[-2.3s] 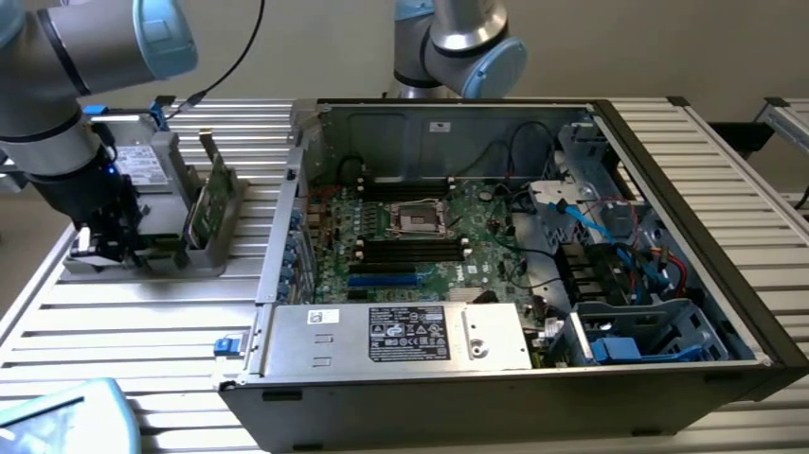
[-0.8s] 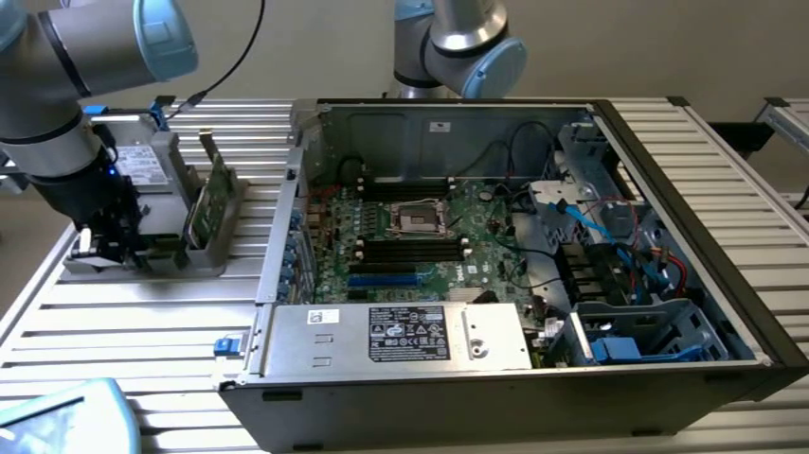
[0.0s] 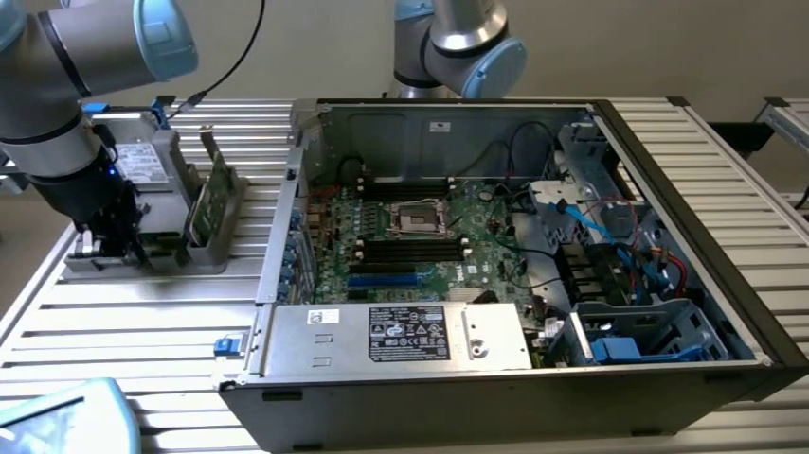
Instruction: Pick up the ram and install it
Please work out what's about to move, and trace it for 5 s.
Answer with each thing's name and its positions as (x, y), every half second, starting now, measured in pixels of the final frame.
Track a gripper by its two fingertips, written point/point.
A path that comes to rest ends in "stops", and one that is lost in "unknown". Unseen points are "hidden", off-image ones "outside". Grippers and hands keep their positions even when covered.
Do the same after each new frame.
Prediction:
gripper: (134, 256)/(133, 259) (134, 257)/(133, 259) (134, 257)/(133, 259) (134, 257)/(133, 259) (133, 254)/(132, 257) (131, 252)/(131, 255) (130, 251)/(130, 253) (129, 249)/(129, 252) (129, 249)/(128, 251) (128, 248)/(127, 250) (125, 243)/(124, 245)

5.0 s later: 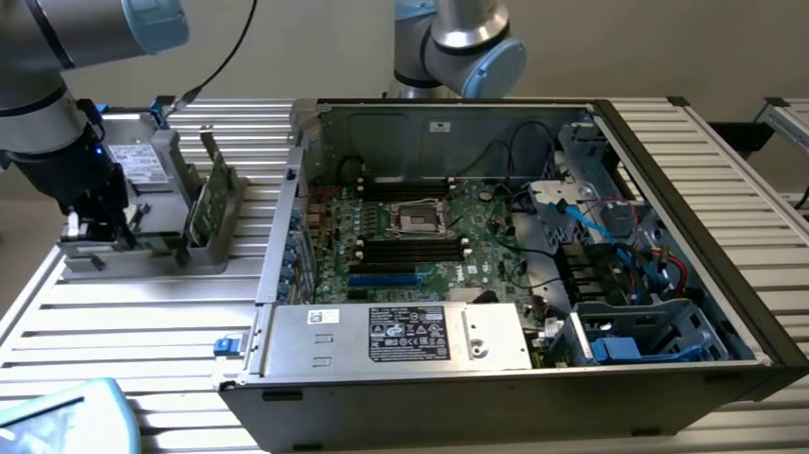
green RAM stick: (114, 247) (107, 237) (100, 228) (95, 221) (94, 211) (95, 202) (101, 190) (107, 178) (114, 166) (120, 154) (129, 145)
gripper: (125, 243)/(124, 245) (118, 233)/(117, 235) (113, 225)/(112, 228) (109, 219)/(108, 221) (106, 209)/(105, 211) (110, 199)/(109, 202) (112, 192)/(111, 194) (117, 178)/(116, 180) (128, 163)/(127, 166) (139, 151)/(138, 153) (148, 143)/(147, 145)

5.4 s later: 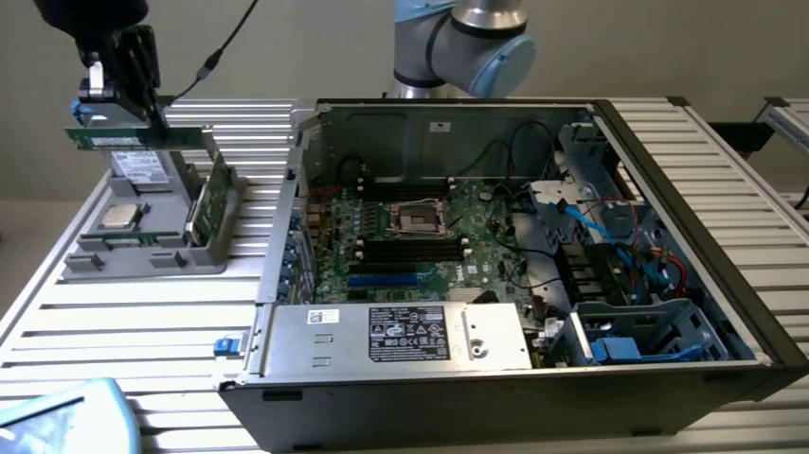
green RAM stick: (135, 139) (149, 129) (169, 123) (187, 118) (206, 113) (228, 110) (251, 107) (274, 104) (296, 102) (317, 101) (344, 100)
gripper: (156, 136)/(155, 138) (171, 128)/(171, 130) (191, 122)/(190, 125) (208, 116)/(208, 118) (228, 111)/(227, 114) (249, 107)/(249, 110) (271, 105)/(271, 107) (294, 103)/(294, 105) (317, 101)/(318, 103) (340, 100)/(341, 102) (363, 99)/(364, 101)

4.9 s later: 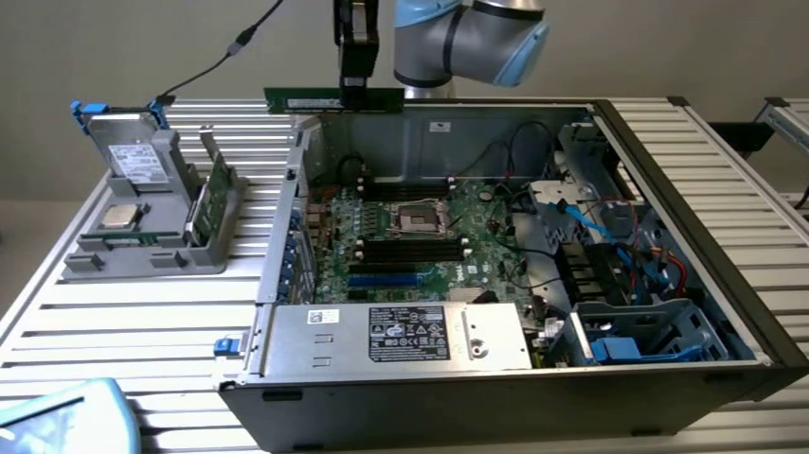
green RAM stick: (334, 100) (363, 99) (388, 98) (410, 98) (429, 99) (443, 100) (444, 103) stops
gripper: (359, 99)/(359, 102) (382, 99)/(382, 101) (405, 98)/(405, 101) (428, 98)/(428, 100) (451, 98)/(451, 100) (459, 99)/(460, 101) (460, 103)/(461, 105) (458, 106)/(459, 108) stops

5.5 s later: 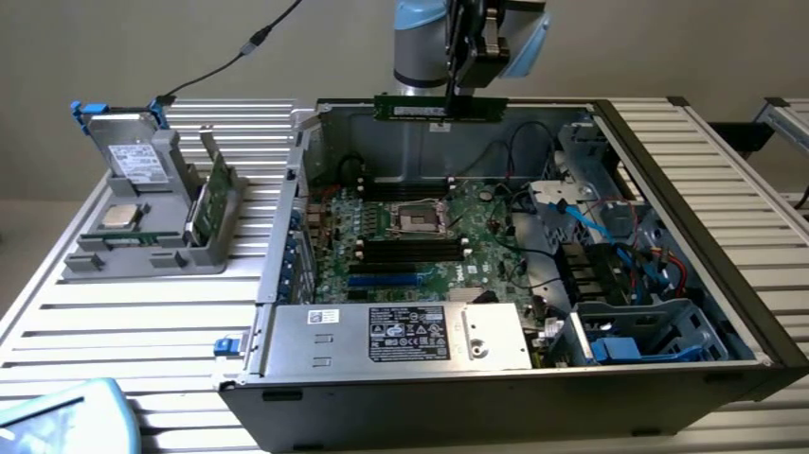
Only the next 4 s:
green RAM stick: (440, 108) (434, 115) (428, 122) (425, 128) (422, 134) (416, 141) (414, 146) (413, 153) (412, 158)
gripper: (456, 108)/(456, 110) (446, 115)/(446, 117) (441, 121)/(442, 123) (441, 126)/(441, 128) (437, 132)/(438, 134) (431, 139)/(431, 141) (429, 146)/(429, 148) (428, 152)/(428, 154) (427, 158)/(428, 160)

